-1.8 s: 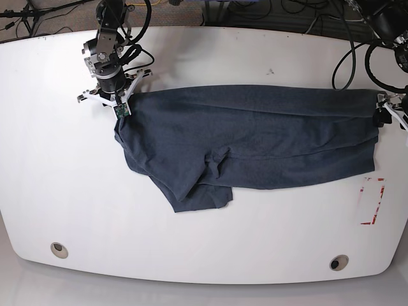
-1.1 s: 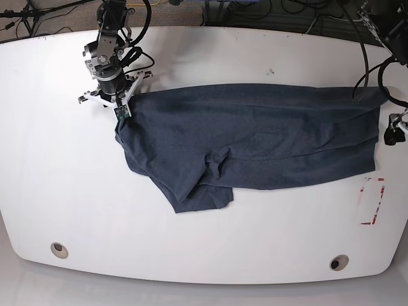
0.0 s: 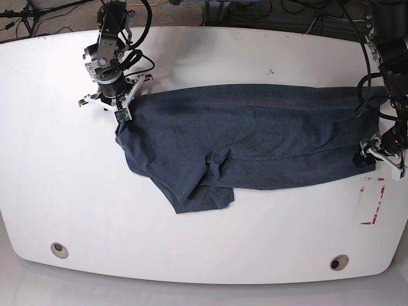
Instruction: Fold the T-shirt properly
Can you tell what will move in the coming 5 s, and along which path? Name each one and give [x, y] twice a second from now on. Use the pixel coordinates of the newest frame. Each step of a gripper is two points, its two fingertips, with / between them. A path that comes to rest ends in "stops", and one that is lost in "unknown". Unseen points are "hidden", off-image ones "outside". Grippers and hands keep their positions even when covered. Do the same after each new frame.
dark blue T-shirt: [239, 136] [240, 137] [240, 138] [246, 138] [252, 143] [265, 167] [258, 205] [248, 247] [263, 263] [254, 241] [251, 196]
robot's left gripper: [379, 167]/[360, 172] [381, 163]/[363, 169] [354, 171]/[346, 174] [351, 170]/[351, 170] [369, 184]/[368, 184] [380, 208]/[379, 208] [404, 238]/[403, 238] outside outside outside outside
robot's right gripper: [123, 115]/[122, 115] [123, 119]/[121, 119] [123, 119]/[121, 119] [123, 119]/[121, 119] [117, 135]/[116, 136] [106, 164]/[104, 164] [82, 218]/[80, 218] [50, 278]/[48, 279] [42, 296]/[40, 296] [54, 269]/[53, 270] [79, 208]/[78, 209]

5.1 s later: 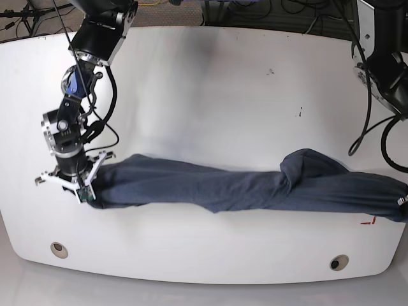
dark blue T-shirt: [250, 187] [244, 158] [241, 138] [241, 132] [241, 129] [241, 129] [241, 129] [242, 129] [243, 130] [245, 134] [252, 161]
robot's left gripper: [407, 218]/[407, 219] [395, 164]/[395, 164] [390, 132]/[390, 132] [393, 123]/[392, 123] [394, 120]/[393, 120] [393, 120]/[393, 120] [393, 121]/[392, 121] [393, 121]/[392, 121] [393, 121]/[392, 121] [394, 130]/[393, 130] [394, 187]/[393, 187]
robot's right gripper: [82, 195]/[80, 196] [105, 136]/[103, 137] [114, 109]/[112, 110] [118, 105]/[116, 105] [127, 109]/[105, 116] [143, 131]/[118, 141] [149, 136]/[125, 146] [152, 127]/[129, 138] [141, 133]/[140, 133] [133, 141]/[132, 141] [114, 178]/[113, 179]

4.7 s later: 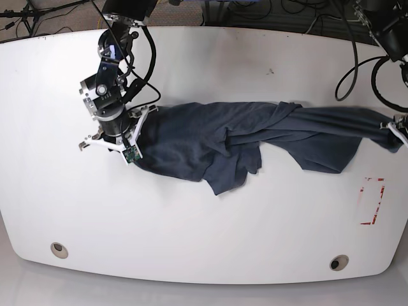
dark blue T-shirt: [245, 138] [257, 182] [269, 227] [274, 250] [270, 228] [254, 177] [250, 144] [255, 132] [256, 129] stops
robot's left gripper: [394, 148]/[393, 148] [406, 216]/[405, 216] outside outside outside [398, 204]/[398, 205] [396, 144]/[395, 144] [392, 112]/[391, 112] [391, 107]/[375, 107] [384, 141]/[366, 141] [395, 169]/[377, 171]
robot's right gripper: [129, 152]/[127, 152] [96, 203]/[94, 204] [63, 264]/[62, 264] [46, 297]/[45, 297] [57, 263]/[56, 264] [94, 185]/[93, 185] [109, 143]/[108, 143] [115, 135]/[114, 136] stops

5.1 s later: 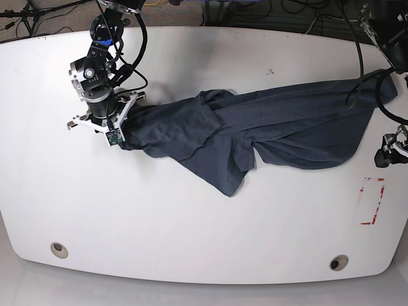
dark blue T-shirt: [259, 129] [259, 129] [259, 129] [259, 129] [259, 129] [258, 129] [258, 130] [261, 139] [266, 170] [268, 225] [268, 230]
robot's left gripper: [397, 170]/[379, 173] [378, 174]/[360, 178] [355, 158]/[338, 159] [349, 159]/[331, 157] [361, 156]/[344, 155] [340, 159]/[323, 156] [330, 154]/[329, 154] [343, 157]/[342, 157] [365, 197]/[365, 197] [406, 243]/[405, 243] outside
robot's right gripper: [116, 137]/[115, 138] [116, 137]/[115, 138] [116, 140]/[115, 140] [115, 143]/[114, 143] [115, 142]/[114, 143] [115, 142]/[114, 143] [115, 143]/[114, 143] [115, 147]/[114, 148] [108, 183]/[106, 183] [97, 244]/[96, 244] [67, 290]/[65, 290]

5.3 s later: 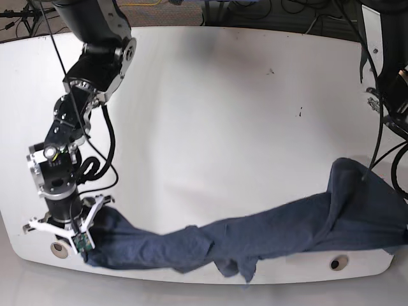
dark blue T-shirt: [268, 231] [256, 166] [245, 143] [244, 141] [244, 141] [246, 141] [247, 141] [247, 141] [247, 139] [250, 132] [251, 127]
robot's left gripper: outside [385, 189]/[385, 189] [385, 138]/[384, 138] [392, 133]/[392, 133] [393, 140]/[392, 140] [400, 180]/[382, 185] [380, 190]/[362, 194] [366, 182]/[347, 185] [357, 175]/[339, 177] [371, 147]/[353, 147] [373, 141]/[354, 140]
robot's right gripper: [73, 259]/[71, 259] [114, 172]/[112, 173] [120, 127]/[119, 127] [125, 109]/[124, 110] [125, 110]/[124, 110] [130, 110]/[129, 110] [129, 111]/[128, 111] [132, 112]/[130, 113] [132, 113]/[131, 113] [131, 113]/[130, 114] [131, 116]/[130, 117]

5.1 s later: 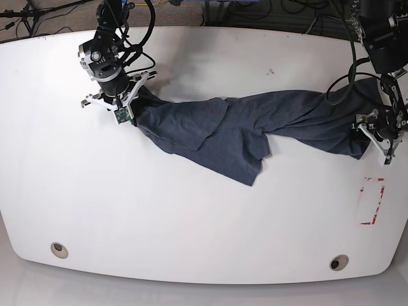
robot's left gripper: [373, 144]/[354, 143] [372, 150]/[353, 148] [385, 161]/[365, 160] [376, 161]/[356, 160] [365, 163]/[345, 160] [371, 165]/[351, 162] [373, 154]/[354, 153] [359, 160]/[340, 159] [351, 159]/[335, 156] [342, 156]/[340, 156] [365, 169]/[363, 169]
robot's right gripper: [131, 116]/[130, 116] [131, 116]/[130, 116] [132, 116]/[130, 116] [132, 119]/[130, 119] [131, 122]/[130, 122] [131, 122]/[130, 122] [134, 123]/[133, 123] [136, 123]/[135, 123] [136, 123]/[135, 123] [139, 124]/[138, 125] [137, 130]/[135, 130]

